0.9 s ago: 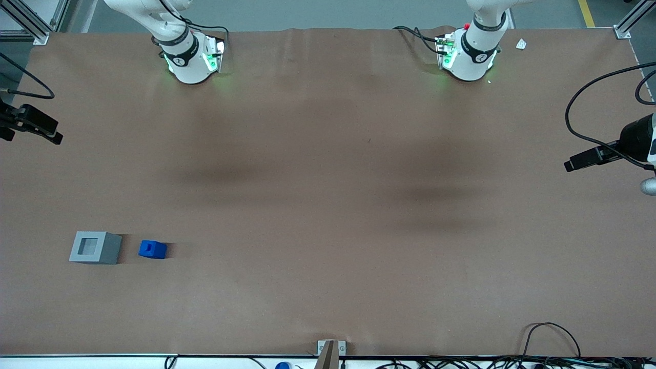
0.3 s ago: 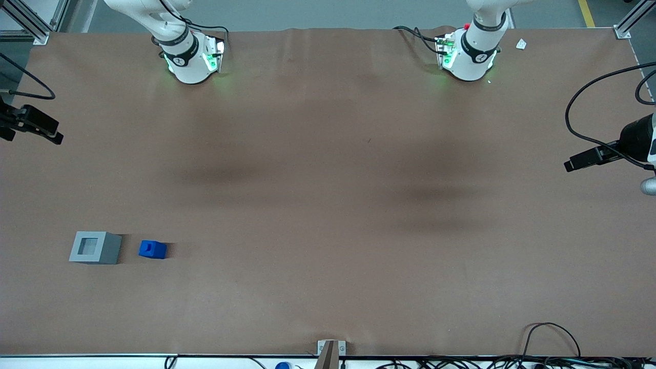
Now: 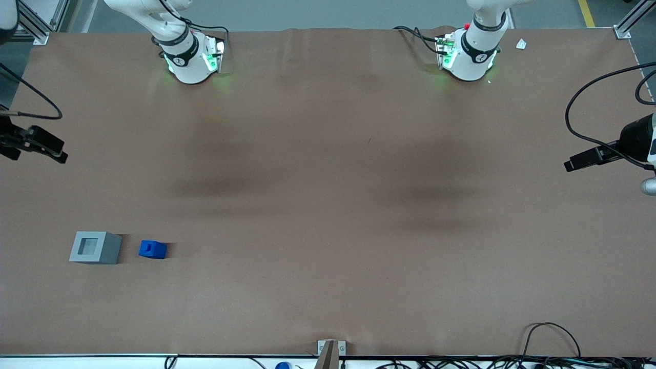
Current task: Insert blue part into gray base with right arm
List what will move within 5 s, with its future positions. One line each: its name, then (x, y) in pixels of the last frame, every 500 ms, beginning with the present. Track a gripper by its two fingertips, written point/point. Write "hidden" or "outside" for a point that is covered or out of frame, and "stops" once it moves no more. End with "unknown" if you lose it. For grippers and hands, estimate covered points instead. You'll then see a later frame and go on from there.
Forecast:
blue block part: (153, 249) (153, 249) (153, 249) (153, 249) (153, 249) (153, 249) (153, 249) (144, 252) (107, 251) (84, 244) (81, 243)
gripper: (22, 158)/(65, 160) (65, 199)/(102, 201) (100, 229)/(132, 231) (121, 240)/(150, 242) (131, 247)/(159, 250) (138, 248)/(160, 251) (143, 249)/(158, 251) (139, 253)/(154, 254) (93, 249)/(109, 250) (68, 243)/(85, 243) (69, 243)/(85, 243)

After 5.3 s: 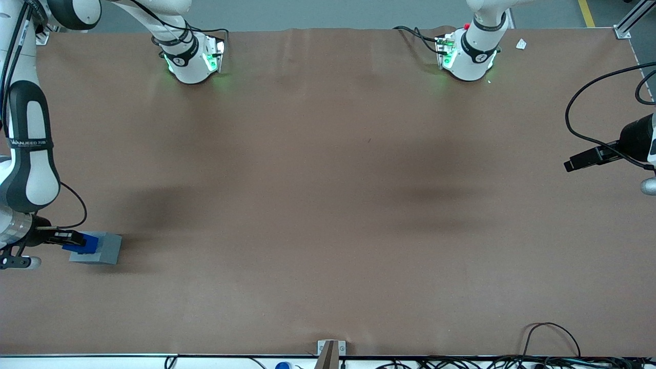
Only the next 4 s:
gripper: (69, 243)/(85, 243) (71, 243)/(86, 244) (71, 243)/(86, 244) (68, 247)/(92, 248) (62, 249)/(90, 251) (36, 237)/(67, 237) outside/(30, 184) (26, 152)/(67, 154) (34, 155)/(75, 158)

